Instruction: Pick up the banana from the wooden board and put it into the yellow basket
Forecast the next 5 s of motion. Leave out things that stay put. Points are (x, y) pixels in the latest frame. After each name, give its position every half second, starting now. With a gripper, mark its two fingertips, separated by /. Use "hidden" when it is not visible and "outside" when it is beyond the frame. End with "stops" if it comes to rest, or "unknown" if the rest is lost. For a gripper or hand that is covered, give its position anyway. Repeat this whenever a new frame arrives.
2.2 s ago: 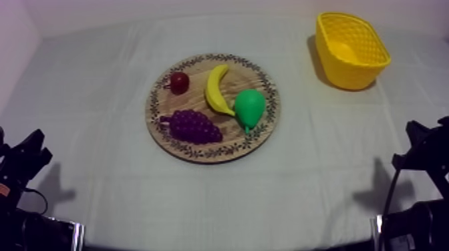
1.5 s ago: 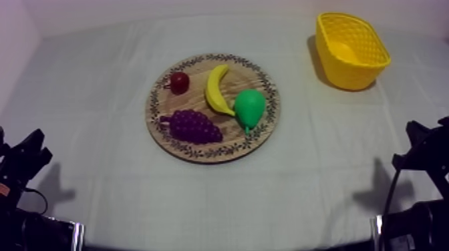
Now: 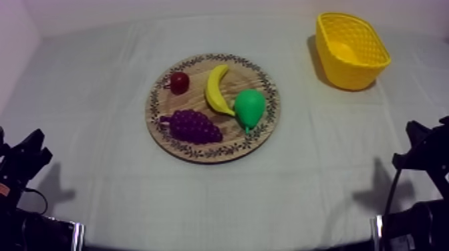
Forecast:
robot's right gripper: (407, 122)/(408, 122) (409, 116)/(409, 116) (423, 77)/(424, 77) (421, 16)/(421, 16) outside outside outside outside (212, 21)/(213, 21) (200, 28)/(217, 22) (193, 38)/(227, 27)

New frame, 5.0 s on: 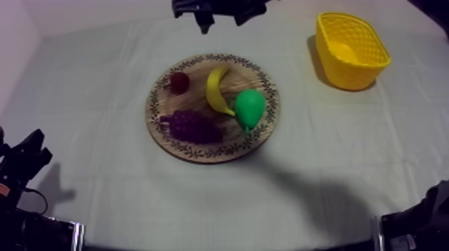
yellow banana: (217, 90) (216, 90) (216, 90) (219, 87) (224, 82) (229, 78) (279, 17) (359, 4) (373, 12) (367, 27) (360, 42)
green pear: (250, 109) (250, 109) (250, 109) (253, 109) (256, 110) (260, 111) (245, 91) (203, 97) stops
robot's right gripper: (193, 38)/(227, 27) (192, 65)/(224, 55) (190, 84)/(221, 75) (189, 101)/(219, 91) (195, 98)/(209, 93) (202, 79)/(218, 75) (243, 17)/(261, 14) outside outside/(362, 1) (346, 12)/(358, 14) (337, 34)/(348, 35)

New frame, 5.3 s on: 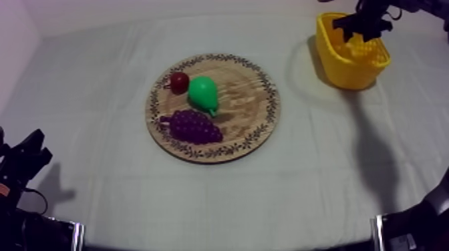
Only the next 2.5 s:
robot's right gripper: (328, 41)/(349, 42) (357, 17)/(364, 18) (409, 19)/(410, 19) (421, 78)/(421, 78) (408, 118)/(408, 118) (409, 119)/(410, 119)

